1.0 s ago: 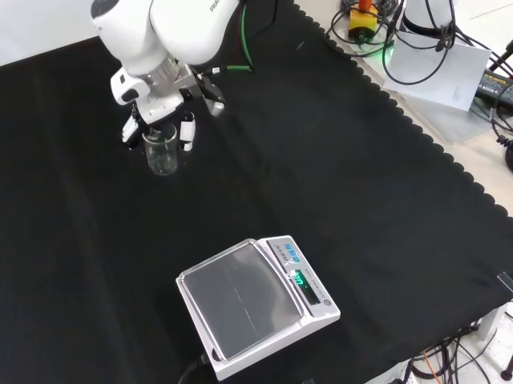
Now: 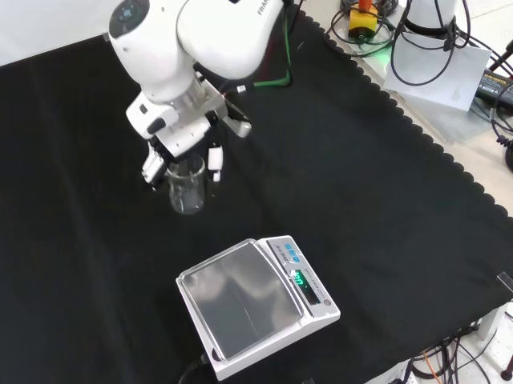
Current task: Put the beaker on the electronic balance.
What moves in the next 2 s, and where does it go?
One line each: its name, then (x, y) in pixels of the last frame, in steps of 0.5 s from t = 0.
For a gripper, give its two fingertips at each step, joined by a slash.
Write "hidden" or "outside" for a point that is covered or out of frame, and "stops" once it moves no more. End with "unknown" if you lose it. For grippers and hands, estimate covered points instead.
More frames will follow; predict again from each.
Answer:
clear glass beaker: (186, 184) (211, 223) (233, 252) (241, 263) (243, 266)
robot gripper: (159, 188)/(212, 191) (185, 233)/(238, 228) (208, 265)/(259, 253) (210, 280)/(270, 262) (195, 291)/(279, 266)

